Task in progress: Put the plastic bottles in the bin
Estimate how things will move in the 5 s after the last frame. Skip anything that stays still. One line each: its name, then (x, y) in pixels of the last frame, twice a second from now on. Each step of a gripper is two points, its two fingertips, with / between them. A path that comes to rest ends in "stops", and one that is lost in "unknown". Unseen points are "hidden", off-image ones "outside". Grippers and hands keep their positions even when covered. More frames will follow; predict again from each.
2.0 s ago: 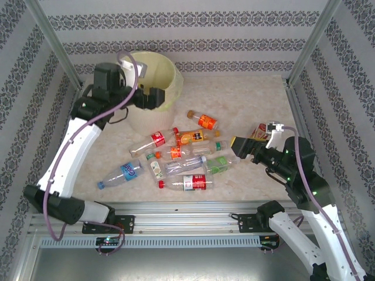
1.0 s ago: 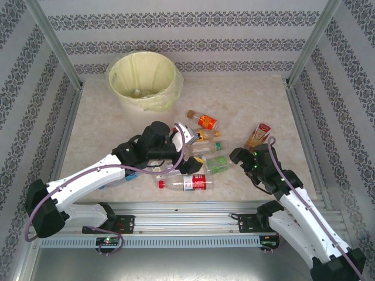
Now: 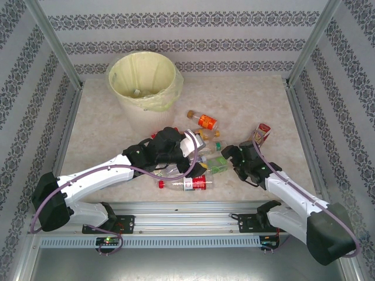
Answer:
green-label bottle with white cap: (221, 164) (221, 164) (222, 161) (224, 159) (223, 156) (220, 153) (218, 150) (219, 150) (220, 149) (215, 141) (205, 114)
robot's left gripper: (198, 146)/(210, 165) (199, 147)/(210, 165) (198, 148)/(210, 166) (198, 148)/(210, 166) (206, 151)/(218, 166) (216, 153)/(227, 164) (220, 157)/(227, 163) (216, 159)/(223, 161) (217, 156)/(221, 158) (211, 149)/(216, 151) (202, 121)/(209, 124)
robot's right gripper: (225, 153)/(236, 168) (222, 154)/(232, 167) (222, 155)/(230, 166) (227, 153)/(235, 163) (229, 141)/(239, 148) (218, 138)/(228, 141) (219, 139)/(228, 141) (220, 139)/(229, 139) (220, 139)/(230, 140) (224, 139)/(237, 138) (232, 137)/(245, 133)

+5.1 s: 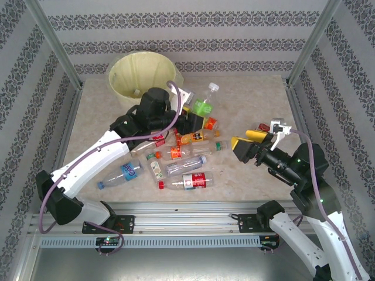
green-label bottle with white cap: (203, 108) (182, 86) (169, 79) (157, 72) hidden hidden hidden hidden hidden hidden hidden
robot's left gripper: (199, 113)/(207, 117) (177, 88)/(188, 93) (154, 64)/(166, 67) (148, 71)/(160, 74) (146, 79)/(162, 81) (139, 74)/(162, 76) (147, 87)/(167, 94) (175, 120)/(188, 132) (183, 131)/(198, 144) (185, 135)/(201, 149) (185, 136)/(201, 150)
robot's right gripper: (233, 137)/(246, 132) (234, 137)/(248, 132) (238, 135)/(251, 125) (239, 135)/(252, 125) (236, 134)/(249, 126) (231, 135)/(244, 133) (229, 141)/(242, 147) (225, 139)/(236, 151) (224, 140)/(232, 154) (222, 142)/(227, 155) (218, 142)/(221, 153)

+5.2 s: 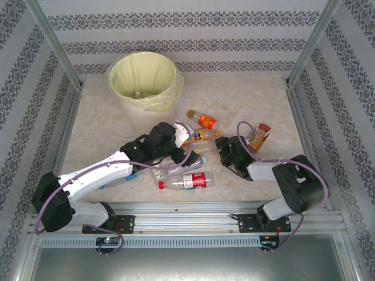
clear bottle with green neck band: (208, 148) (212, 144) (216, 140) (216, 141) (212, 145) (209, 148) (207, 141) (199, 110) (178, 76) (159, 64) (149, 67)
robot's left gripper: (185, 136)/(201, 151) (186, 137)/(201, 151) (188, 140)/(203, 154) (198, 147)/(208, 161) (201, 151)/(209, 159) (204, 151)/(208, 155) (203, 149)/(207, 152) (198, 125)/(203, 128) (175, 79)/(185, 82) (149, 66)/(160, 67) (143, 75)/(155, 76)
robot's right gripper: (217, 141)/(220, 152) (217, 139)/(219, 148) (227, 133)/(229, 140) (225, 123)/(229, 128) (216, 129)/(219, 132) (212, 130)/(216, 132) (214, 128)/(221, 131) (226, 132)/(234, 128) (232, 137)/(242, 129) (233, 138)/(244, 130) (233, 138)/(244, 131)

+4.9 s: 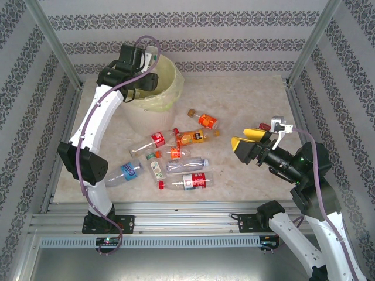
clear bottle with green neck band: (149, 67) hidden hidden hidden hidden (152, 93) stops
unlabelled bluish clear bottle: (187, 165) (187, 165) (187, 165) (187, 165) (187, 165) (187, 165) (187, 165) (188, 164) (190, 162) (194, 158) (198, 154)
robot's left gripper: (145, 75)/(156, 75) (134, 78)/(150, 78) (131, 77)/(150, 78) (139, 86)/(160, 89) (171, 124)/(185, 137) (183, 145)/(193, 157) (184, 156)/(192, 166) (184, 158)/(192, 168) (186, 158)/(194, 168) (188, 158)/(195, 166) (195, 151)/(201, 158)
robot's right gripper: (233, 138)/(244, 131) (232, 138)/(244, 131) (232, 138)/(243, 134) (227, 137)/(239, 138) (222, 145)/(234, 148) (222, 154)/(234, 155) (222, 156)/(234, 156) (222, 156)/(234, 156) (222, 157)/(235, 157) stops

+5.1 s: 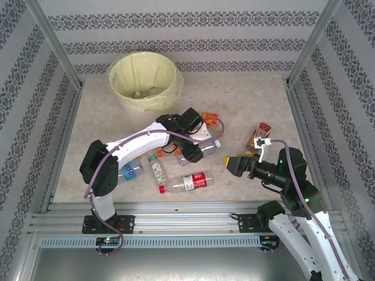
unlabelled bluish clear bottle: (199, 153) (202, 125) (181, 101) (161, 76) (149, 67) (148, 74) stops
robot's left gripper: (197, 149)/(203, 156) (199, 126)/(206, 132) (177, 82)/(186, 85) (149, 58)/(159, 59) (145, 63)/(156, 64) (139, 69)/(158, 69) (143, 78)/(164, 85) (168, 114)/(184, 128) (180, 135)/(192, 147) (177, 141)/(189, 153) (176, 143)/(187, 156)
robot's right gripper: (225, 158)/(236, 156) (227, 157)/(237, 153) (228, 154)/(237, 150) (235, 145)/(243, 138) (239, 141)/(247, 135) (237, 140)/(246, 135) (231, 140)/(242, 140) (227, 150)/(238, 147) (228, 153)/(239, 150) stops

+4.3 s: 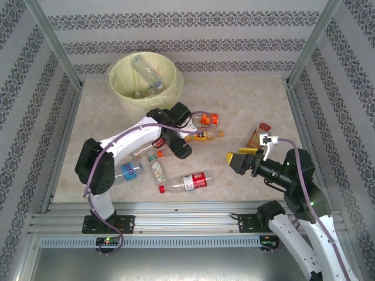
clear bottle with bright orange cap: (175, 149) (175, 149) (175, 149) (176, 150) (176, 150) (179, 148) (189, 133) (188, 98) (163, 70) (142, 68) (137, 76)
robot's left gripper: (178, 140)/(191, 151) (177, 142)/(188, 155) (176, 144)/(187, 157) (177, 146)/(187, 157) (176, 147)/(187, 159) (179, 148)/(187, 157) (194, 127)/(203, 135) (196, 92)/(206, 98) (157, 59)/(171, 62) (135, 62)/(148, 62) (128, 67)/(146, 65)

